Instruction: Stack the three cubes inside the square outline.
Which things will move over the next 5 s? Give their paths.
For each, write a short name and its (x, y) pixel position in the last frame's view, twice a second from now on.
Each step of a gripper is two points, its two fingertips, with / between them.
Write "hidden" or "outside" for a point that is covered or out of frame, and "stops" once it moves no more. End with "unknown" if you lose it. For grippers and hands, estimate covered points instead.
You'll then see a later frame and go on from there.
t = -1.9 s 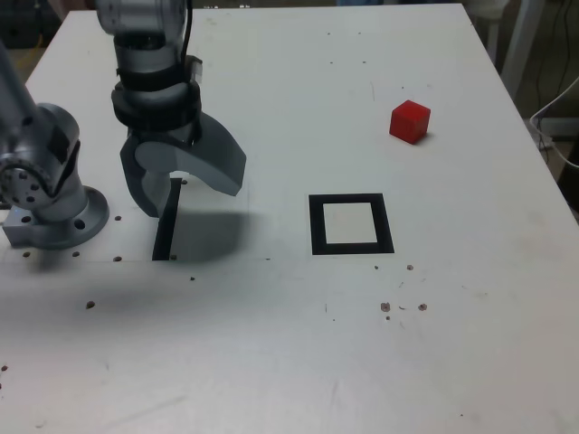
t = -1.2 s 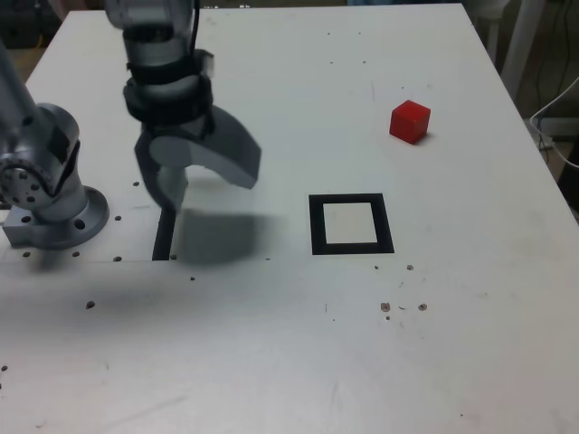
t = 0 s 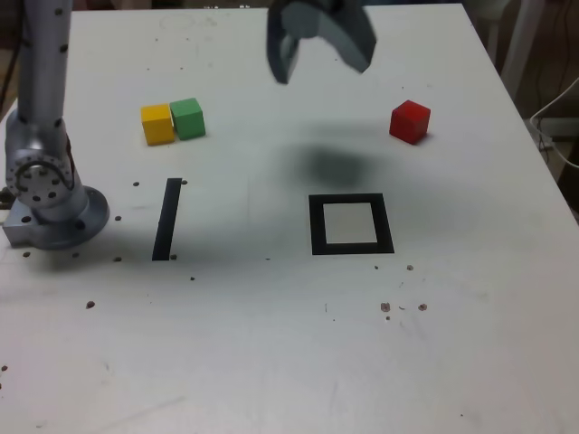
red cube: (410, 122) (410, 122) (410, 122) (409, 122) (408, 122) (403, 121) (397, 103) (367, 108) (340, 148) (337, 186) (346, 204)
gripper: (368, 90)/(297, 73) (422, 86)/(357, 67) (431, 123)/(373, 96) (436, 138)/(385, 112) (420, 134)/(388, 118) (415, 134)/(392, 123) (412, 118)/(393, 108) (370, 131)/(349, 121) (354, 159)/(328, 154) (349, 196)/(324, 191) (357, 214)/(333, 209)

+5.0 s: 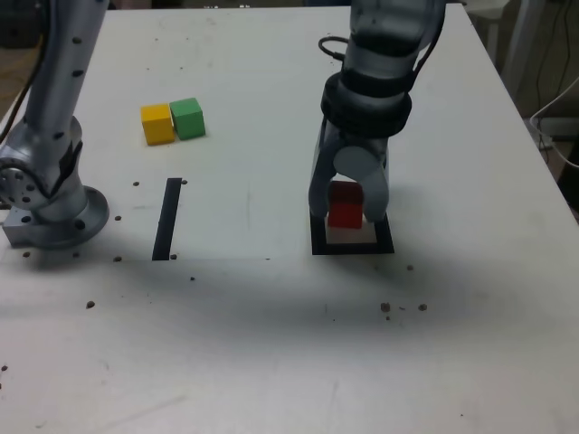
red cube: (346, 204) (348, 209) (352, 216) stops
gripper: (357, 214)/(333, 209) (367, 220)/(335, 214) (397, 226)/(330, 212) (400, 202)/(323, 187) (337, 162)/(258, 146) (267, 134)/(191, 115) (242, 115)/(172, 86) (210, 106)/(148, 64) (184, 101)/(133, 53) (203, 130)/(167, 77) (155, 141)/(126, 86)

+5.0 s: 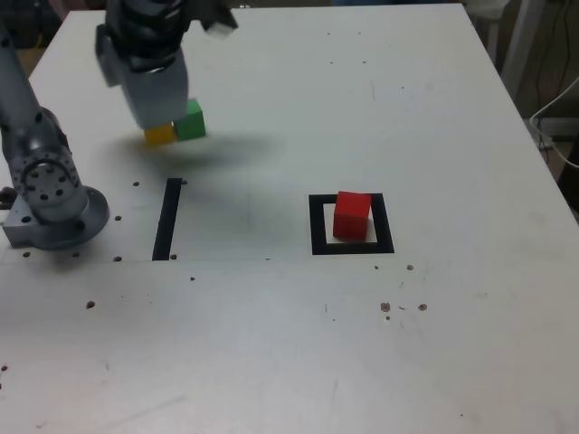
yellow cube: (157, 124) (157, 124) (157, 124) (158, 125) (160, 125) (160, 125) (160, 124) (161, 123) (161, 123) (163, 122) (166, 114)
gripper: (155, 141)/(126, 86) (159, 142)/(127, 90) (146, 144)/(118, 93) (148, 152)/(125, 101) (153, 154)/(128, 107) (152, 150)/(125, 104) (157, 148)/(134, 112) (156, 146)/(133, 114) (163, 142)/(143, 116) (164, 136)/(148, 116) (167, 126)/(152, 107)

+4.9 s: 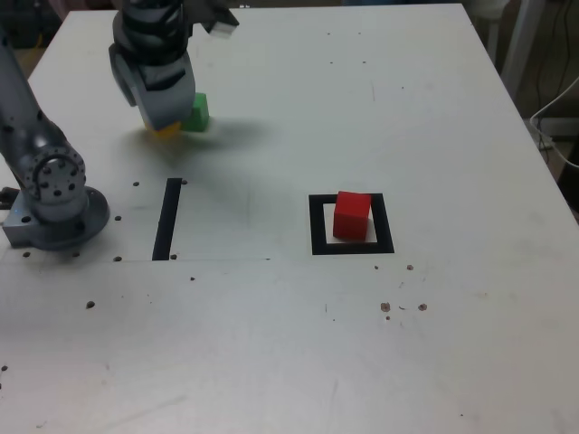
yellow cube: (163, 118) (178, 97) (193, 78) (205, 70) (221, 76) (255, 80) (310, 109) (335, 135) (339, 160) (343, 172) (345, 176)
gripper: (168, 128)/(152, 108) (179, 115)/(165, 95) (196, 88)/(183, 67) (210, 75)/(191, 53) (235, 96)/(209, 80) (277, 88)/(245, 80) (331, 110)/(297, 105) (357, 145)/(322, 137) (357, 169)/(323, 160) (361, 179)/(329, 169) (363, 184)/(331, 174)

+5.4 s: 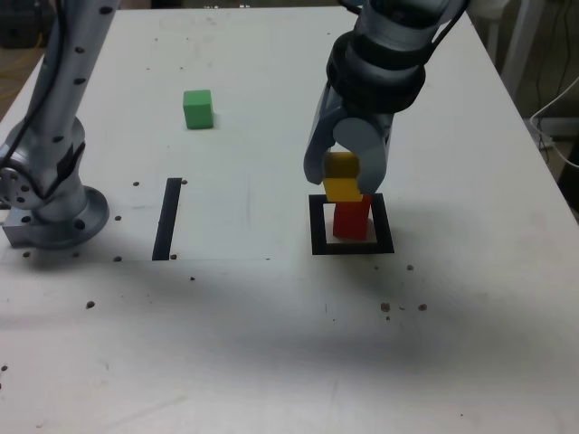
gripper: (360, 184)/(328, 174) (365, 192)/(329, 181) (372, 193)/(334, 181) (409, 192)/(332, 169) (375, 169)/(293, 141) (337, 175)/(253, 146) (294, 112)/(210, 92) (231, 84)/(153, 64) (227, 81)/(157, 66) (231, 96)/(167, 84) (229, 117)/(174, 107)

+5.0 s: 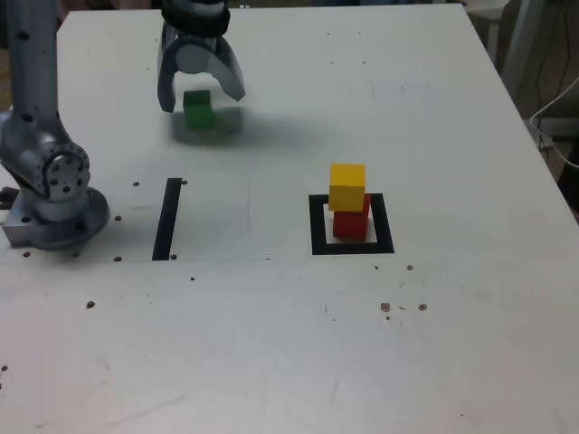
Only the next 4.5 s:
green cube: (198, 109) (198, 109) (203, 108) (212, 100) (221, 91) (241, 88) (277, 100) (309, 120) (325, 138) (340, 154)
gripper: (229, 117)/(174, 107) (218, 126)/(179, 117) (214, 117)/(189, 112) (203, 114)/(190, 111) (221, 91)/(212, 89) (237, 88)/(227, 85) (283, 106)/(273, 103) (306, 122)/(295, 120) (325, 143)/(314, 141) (340, 161)/(329, 157)

